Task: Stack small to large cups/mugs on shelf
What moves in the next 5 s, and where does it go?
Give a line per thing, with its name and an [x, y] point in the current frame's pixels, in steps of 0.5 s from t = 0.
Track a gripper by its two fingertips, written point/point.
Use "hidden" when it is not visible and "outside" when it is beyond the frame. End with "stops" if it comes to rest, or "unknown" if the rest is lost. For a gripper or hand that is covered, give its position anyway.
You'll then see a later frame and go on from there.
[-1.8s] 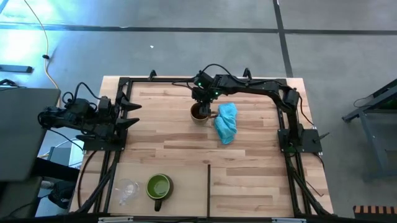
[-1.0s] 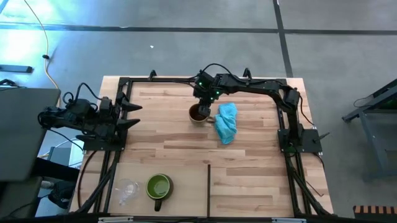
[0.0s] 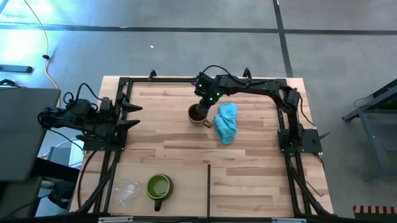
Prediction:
robot's right gripper: [201, 109]/[202, 108] [200, 110]/[201, 107] [197, 109]/[198, 107] [203, 114]/[204, 112] [200, 114]/[202, 111] [196, 108]/[196, 103] [201, 108]/[201, 104] [204, 112]/[205, 108] [205, 114]/[207, 110] stops

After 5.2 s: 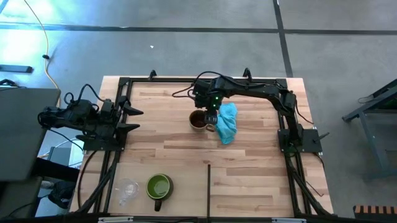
robot's right gripper: [207, 117]/[208, 113] [204, 125]/[203, 120] [204, 130]/[202, 126] [205, 131]/[202, 126] [204, 129]/[202, 125] [203, 128]/[202, 127] [200, 126]/[200, 126] [199, 126]/[199, 126] [199, 129]/[199, 127] stops

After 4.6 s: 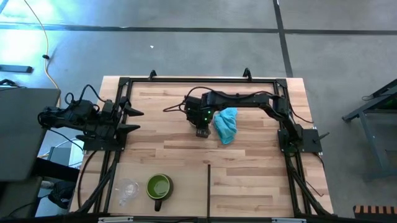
robot's right gripper: [199, 129]/[199, 126] [199, 132]/[198, 128] [199, 130]/[199, 127] [193, 120]/[193, 119] [192, 122]/[193, 120] [187, 125]/[188, 122] [189, 122]/[190, 119] [201, 124]/[200, 120] [199, 123]/[198, 119] stops

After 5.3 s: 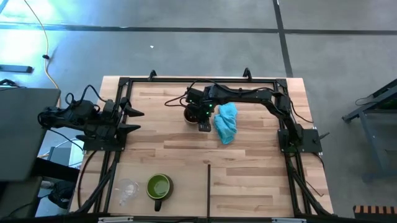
robot's right gripper: [198, 124]/[198, 121] [198, 123]/[198, 122] [196, 121]/[196, 121] [194, 120]/[194, 120] [190, 118]/[192, 116] [188, 121]/[189, 118] [193, 121]/[193, 118] [198, 118]/[196, 114] [202, 120]/[200, 116] stops

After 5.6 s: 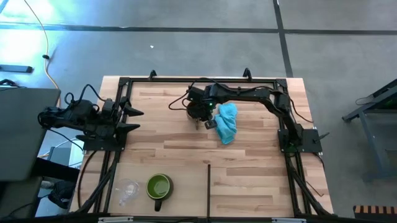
beige and brown mug: [196, 113] [199, 110] [201, 110] [202, 112] [203, 116] [202, 124] [203, 128] [199, 138] [197, 145] [196, 153] [194, 161]
robot's right gripper: [200, 120]/[199, 118] [201, 115]/[201, 115] [205, 117]/[205, 117] [204, 117]/[204, 116] [206, 124]/[206, 124] [207, 130]/[207, 130] [208, 135]/[208, 135] [206, 144]/[206, 144] [205, 151]/[204, 151] [206, 162]/[206, 161] [207, 169]/[207, 169]

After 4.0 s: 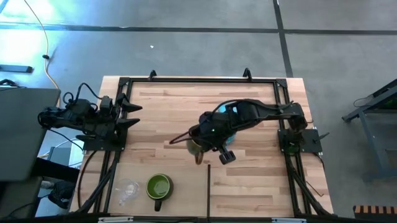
beige and brown mug: [197, 145] [196, 153] [194, 160] [194, 165] [192, 171] [192, 177] [191, 184] [191, 189] stops
robot's right gripper: [205, 150]/[205, 150] [205, 160]/[205, 160] [208, 170]/[208, 170] [202, 171]/[202, 170] [200, 177]/[200, 176] [201, 182]/[201, 182] [199, 191]/[199, 191] [199, 195]/[199, 194] stops

